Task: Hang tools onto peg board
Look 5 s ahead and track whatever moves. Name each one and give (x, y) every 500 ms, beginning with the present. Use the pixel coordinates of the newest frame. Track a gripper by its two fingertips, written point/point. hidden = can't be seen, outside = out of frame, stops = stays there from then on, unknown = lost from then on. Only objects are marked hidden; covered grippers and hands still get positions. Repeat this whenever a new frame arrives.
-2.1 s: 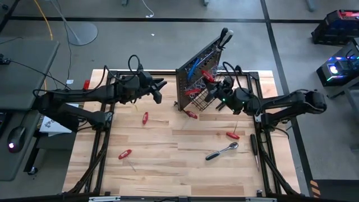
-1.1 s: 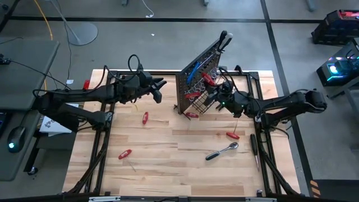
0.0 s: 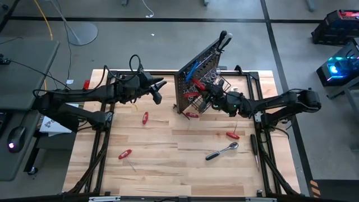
red T-handle hex key: (148, 118) (148, 118) (148, 118) hidden hidden hidden (150, 134) (157, 135) (167, 130) (165, 132) (170, 130)
robot's left gripper: (164, 79)/(166, 81) (164, 79)/(166, 81) (161, 81)/(163, 83) (151, 106)/(153, 109) (152, 115)/(151, 123) (147, 122)/(147, 123) (151, 127)/(151, 127) (165, 132)/(165, 132) (169, 128)/(169, 128) (165, 132)/(165, 132) (168, 126)/(168, 126)
robot's right gripper: (196, 86)/(196, 86) (194, 90)/(197, 87) (202, 92)/(206, 87) (218, 87)/(223, 82) (219, 89)/(224, 84) (218, 93)/(222, 88) (217, 102)/(219, 96) (201, 122)/(201, 113) (174, 124)/(174, 116) (166, 121)/(166, 115) (166, 119)/(166, 119)

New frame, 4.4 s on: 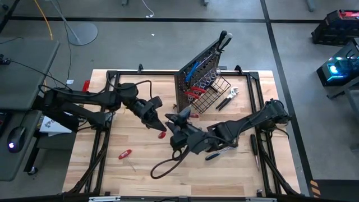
red T-handle hex key: (163, 132) (169, 130) (174, 128) (204, 121) (217, 95) (217, 83) (207, 79) (204, 78) (202, 79) (204, 83) (204, 85)
robot's left gripper: (165, 131)/(165, 131) (167, 130)/(167, 130) (167, 108)/(167, 108) (156, 106)/(156, 106) (162, 107)/(162, 107) (167, 105)/(167, 105) (166, 101)/(166, 101) (163, 95)/(163, 95) stops
robot's right gripper: (166, 121)/(166, 114) (166, 119)/(166, 119) (172, 123)/(172, 123) (204, 124)/(204, 124) (209, 96)/(209, 96) (206, 80)/(206, 80) (202, 80)/(202, 80) (201, 80)/(201, 80) (199, 81)/(199, 81) (202, 83)/(206, 80) (212, 81)/(216, 78)

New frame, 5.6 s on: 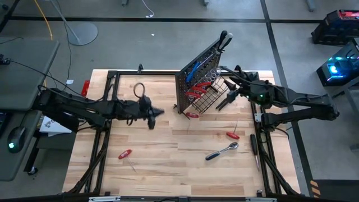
red T-handle hex key: (126, 157) hidden hidden hidden (149, 157) (170, 132) (176, 128) (173, 131) (179, 126) (203, 113) (240, 93)
robot's left gripper: (164, 111)/(164, 111) (132, 168)/(132, 172) (129, 158)/(126, 163) (127, 158)/(127, 158) (151, 155)/(151, 155) (171, 129)/(171, 129) (178, 124)/(178, 124) (174, 129)/(174, 129) (177, 122)/(177, 122) (168, 109)/(168, 109) (166, 103)/(166, 103)
robot's right gripper: (224, 81)/(228, 78) (224, 91)/(228, 87) (222, 97)/(225, 93) (227, 96)/(229, 92) (234, 101)/(236, 96) (207, 126)/(207, 119) (183, 122)/(183, 116) (174, 118)/(174, 112) (177, 117)/(177, 117) (210, 123)/(210, 123) (227, 94)/(227, 94)

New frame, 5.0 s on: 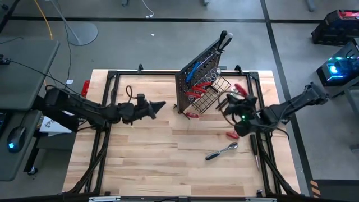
red T-handle hex key: (240, 93) (232, 82) (229, 70) (218, 69) (216, 70) (216, 72) (211, 79) stops
robot's left gripper: (166, 103)/(166, 103) (167, 73)/(167, 73) (167, 79)/(167, 79) (168, 69)/(168, 69) (163, 58)/(163, 58) (163, 58)/(163, 58) (164, 59)/(164, 59) (155, 64)/(155, 64) (162, 94)/(162, 94) (166, 115)/(166, 115) (167, 113)/(167, 113)
robot's right gripper: (227, 94)/(227, 94) (223, 85)/(223, 85) (217, 74)/(217, 74) (208, 73)/(208, 73) (208, 75)/(208, 75) (207, 78)/(210, 74) (211, 81)/(214, 76) (218, 79)/(220, 73) (230, 97)/(233, 92) (232, 124)/(237, 123) (233, 126)/(239, 127)

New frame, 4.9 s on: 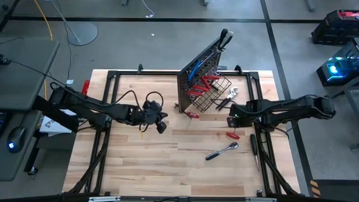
red T-handle hex key: (233, 134) (234, 134) (235, 136) (229, 137) (219, 122) (213, 111) (208, 116) (202, 118) (200, 115) (193, 115) (177, 124)
robot's left gripper: (167, 115)/(167, 115) (165, 115)/(165, 115) (165, 123)/(165, 123) (162, 125)/(162, 125) (186, 110)/(188, 116) (200, 95)/(200, 101) (204, 99)/(207, 109) (204, 102)/(207, 113) (205, 107)/(205, 108) (195, 105)/(195, 105) (182, 116)/(182, 116)
robot's right gripper: (234, 127)/(240, 127) (234, 129)/(237, 130) (234, 135)/(235, 135) (229, 137)/(229, 137) (214, 118)/(214, 118) (210, 107)/(210, 107) (205, 114)/(205, 114) (200, 114)/(200, 114) (198, 110)/(198, 110) (198, 106)/(198, 104) (194, 118)/(194, 107)

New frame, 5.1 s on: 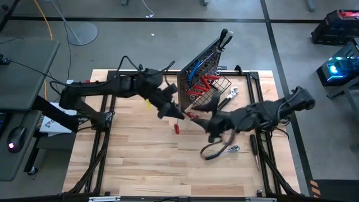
red T-handle hex key: (177, 126) (180, 130) (184, 134) (186, 135) (185, 138) (192, 134) (200, 130) (217, 110) (231, 88) (218, 95) (210, 100)
robot's left gripper: (184, 118)/(184, 118) (187, 121)/(187, 121) (190, 125)/(190, 125) (191, 126)/(191, 126) (191, 129)/(191, 129) (193, 122)/(194, 122) (187, 106)/(188, 106) (172, 118)/(173, 120) (181, 114)/(182, 117) (205, 96)/(207, 104) (211, 96)/(213, 105)
robot's right gripper: (191, 119)/(192, 109) (189, 113)/(189, 107) (185, 115)/(184, 110) (185, 116)/(184, 113) (184, 119)/(184, 118) (191, 122)/(191, 122) (202, 131)/(202, 131) (220, 124)/(220, 124) (219, 106)/(219, 106) (213, 108)/(213, 108) (205, 113)/(205, 113)

